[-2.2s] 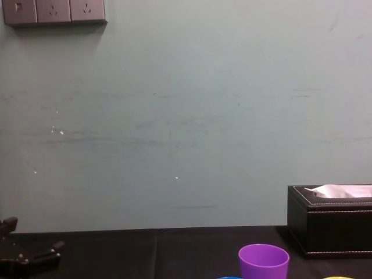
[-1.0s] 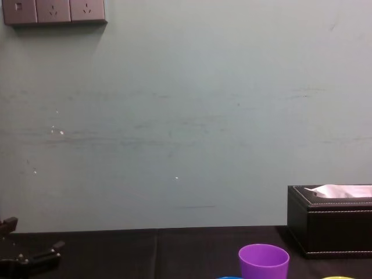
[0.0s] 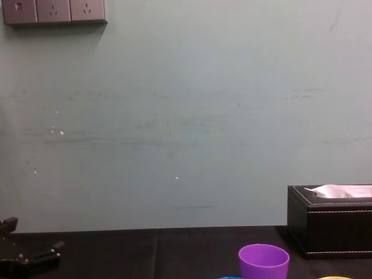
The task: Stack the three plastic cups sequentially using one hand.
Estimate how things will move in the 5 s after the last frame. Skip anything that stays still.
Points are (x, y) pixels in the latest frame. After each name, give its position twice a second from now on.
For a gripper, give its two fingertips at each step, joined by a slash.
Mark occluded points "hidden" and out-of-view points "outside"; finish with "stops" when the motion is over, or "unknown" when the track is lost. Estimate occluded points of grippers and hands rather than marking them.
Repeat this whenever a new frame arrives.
yellow-green plastic cup: (335, 278) (312, 245) (289, 211) (272, 198) (265, 216) (264, 226) (266, 232) (265, 245) (264, 264) (264, 268) (264, 268)
right gripper: outside outside outside (244, 191)/(278, 183) (238, 209)/(271, 200) (237, 219)/(270, 209) (238, 226)/(272, 215) (238, 228)/(273, 217) (236, 228)/(276, 216) (239, 219)/(280, 207) (270, 230)/(313, 213)

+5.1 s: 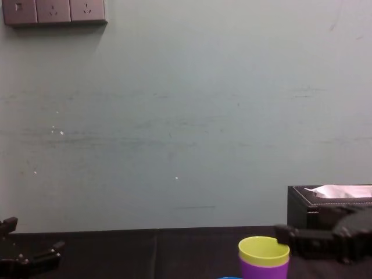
blue plastic cup: (230, 278) (230, 278) (230, 278) (230, 278) (230, 278) (230, 278) (230, 278) (230, 277) (231, 270) (240, 234) (253, 211)
right gripper: (277, 234)/(321, 215) outside outside outside outside outside outside outside outside outside (226, 209)/(260, 196)

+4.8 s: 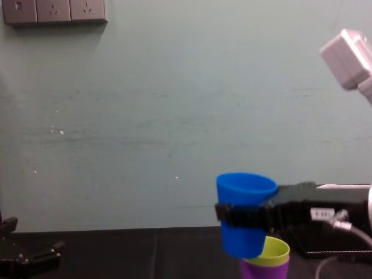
blue plastic cup: (245, 213) (265, 208) (269, 215) (269, 224) (268, 232) (265, 257) (264, 262) stops
right gripper: (217, 212)/(252, 198) (239, 205)/(272, 193) (243, 211)/(276, 200) (243, 221)/(276, 208) (243, 224)/(276, 210) (241, 218)/(280, 202) (270, 199)/(313, 186) outside outside outside outside

